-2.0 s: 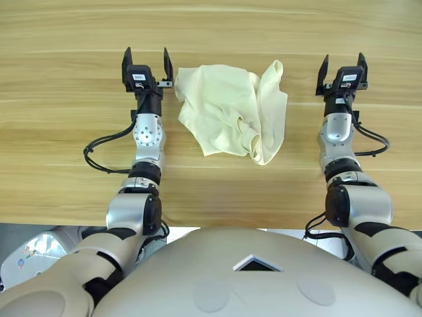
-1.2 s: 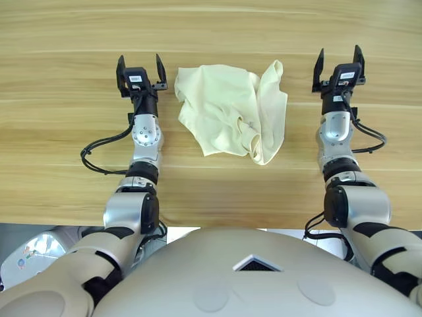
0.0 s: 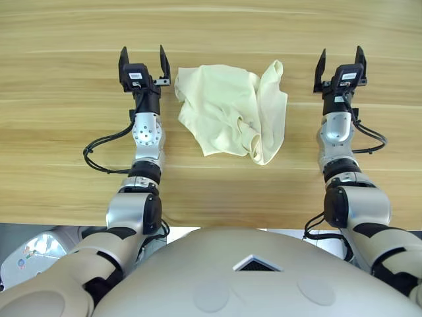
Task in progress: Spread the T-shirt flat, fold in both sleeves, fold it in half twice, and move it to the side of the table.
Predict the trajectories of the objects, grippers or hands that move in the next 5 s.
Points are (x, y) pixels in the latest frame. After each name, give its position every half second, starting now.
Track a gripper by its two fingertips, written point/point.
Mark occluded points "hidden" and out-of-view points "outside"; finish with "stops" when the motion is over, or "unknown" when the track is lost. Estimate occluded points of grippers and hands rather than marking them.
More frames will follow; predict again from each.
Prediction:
left gripper: (125, 46)/(161, 45) (134, 40)/(171, 42) (207, 107)/(226, 136) (214, 118)/(225, 149) (204, 114)/(211, 143) (197, 114)/(201, 140) (201, 128)/(205, 154) (198, 115)/(200, 142) (200, 112)/(203, 140) (204, 118)/(206, 142) (204, 120)/(204, 135)
right gripper: (325, 48)/(359, 46) (326, 46)/(363, 40) (304, 101)/(328, 78) (295, 124)/(312, 98) (290, 139)/(301, 114) (283, 150)/(289, 127) (275, 147)/(277, 130) (272, 144)/(272, 135) stops

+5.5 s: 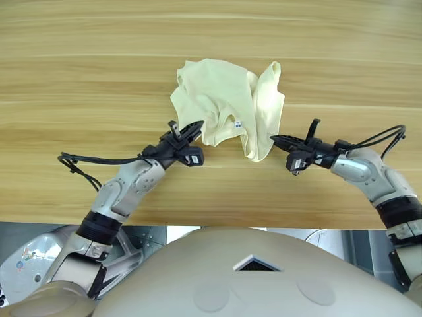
pale yellow T-shirt: (229, 106) (226, 96) (243, 123) (214, 1) (222, 65) (226, 106) (226, 106) (227, 106) (230, 108) (232, 111) (234, 113)
left gripper: (204, 121)/(202, 129) (177, 104)/(177, 112) (159, 95)/(161, 102) outside outside (173, 156)/(176, 170) (148, 146)/(174, 169) (104, 101)/(148, 125) (93, 104)/(135, 130) (82, 108)/(123, 136) (85, 113)/(120, 143)
right gripper: (272, 142)/(270, 137) (291, 105)/(290, 98) (339, 83)/(342, 74) outside outside (288, 176)/(289, 167) (300, 171)/(313, 152) (307, 122)/(324, 105) (317, 106)/(339, 89) (327, 91)/(354, 72) (335, 78)/(368, 60)

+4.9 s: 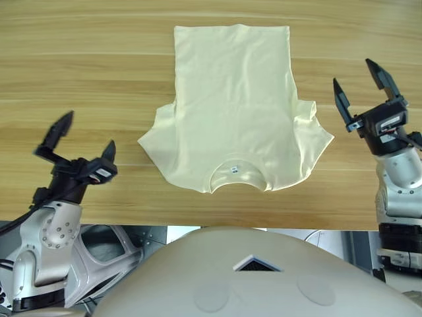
left gripper: (73, 110)/(113, 140) (135, 126)/(151, 157) (144, 117)/(154, 147) (144, 115)/(152, 138) (148, 128)/(151, 138) (148, 130)/(150, 136) (153, 123)/(155, 130) (166, 120)/(166, 127) (183, 127)/(182, 133) (199, 133)/(197, 139) (200, 127)/(203, 139)
right gripper: (334, 78)/(367, 59) (340, 80)/(373, 63) (345, 84)/(378, 68) (348, 87)/(383, 73) (353, 87)/(388, 73) (355, 88)/(390, 75) (354, 91)/(388, 78) (351, 93)/(384, 80) (345, 95)/(377, 81) (340, 97)/(371, 83) (337, 97)/(368, 83)

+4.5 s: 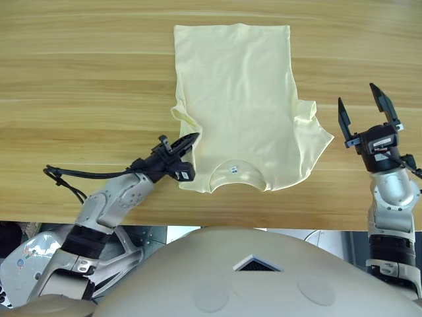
left gripper: (199, 133)/(197, 139) (200, 127)/(203, 139) (174, 92)/(187, 113) (97, 37)/(132, 55) (91, 33)/(129, 50) (103, 37)/(138, 55) (105, 36)/(140, 54) (105, 41)/(140, 58) (107, 45)/(141, 61) stops
right gripper: (340, 97)/(371, 83) (337, 97)/(368, 83) (335, 98)/(365, 83) (340, 150)/(356, 136) (328, 140)/(339, 126) (324, 134)/(331, 123) (326, 126)/(329, 120) (336, 144)/(340, 137) (333, 153)/(335, 142) (320, 141)/(317, 128) (323, 137)/(321, 127)

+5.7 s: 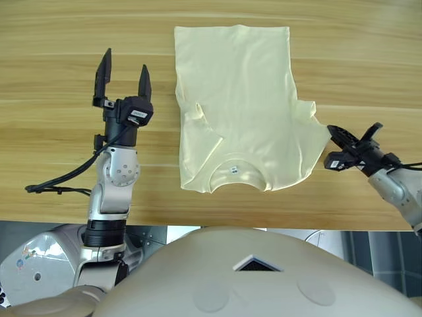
left gripper: (110, 48)/(144, 64) (111, 49)/(145, 65) (112, 50)/(147, 65) (115, 52)/(149, 67) (120, 55)/(153, 70) (123, 56)/(155, 72) (124, 57)/(156, 72) (126, 59)/(158, 74) (124, 60)/(155, 75) (121, 60)/(152, 77) (119, 61)/(148, 79)
right gripper: (327, 131)/(327, 125) (316, 130)/(315, 124) (304, 129)/(302, 123) (302, 126)/(301, 120) (307, 123)/(306, 116) (303, 123)/(301, 117) (283, 130)/(280, 125) (270, 136)/(272, 128) (276, 140)/(281, 129) (287, 143)/(294, 130) (297, 146)/(307, 130)

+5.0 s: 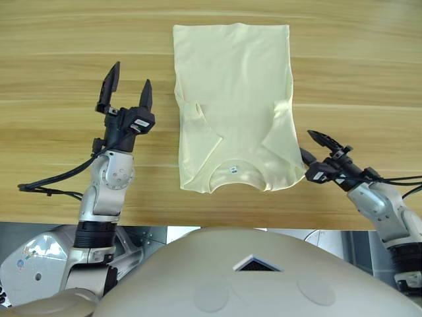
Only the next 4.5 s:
left gripper: (119, 61)/(148, 79) (122, 63)/(151, 80) (126, 64)/(155, 81) (130, 66)/(158, 83) (135, 68)/(162, 84) (136, 67)/(163, 85) (146, 88)/(164, 108) (162, 113)/(173, 134) (179, 130)/(185, 150) (195, 147)/(198, 166)
right gripper: (297, 146)/(307, 130) (302, 163)/(310, 147) (302, 168)/(308, 151) (297, 165)/(303, 148) (288, 161)/(293, 144) (277, 164)/(281, 147) (304, 127)/(322, 106) (320, 114)/(343, 92) (314, 133)/(330, 114) (308, 153)/(318, 136)

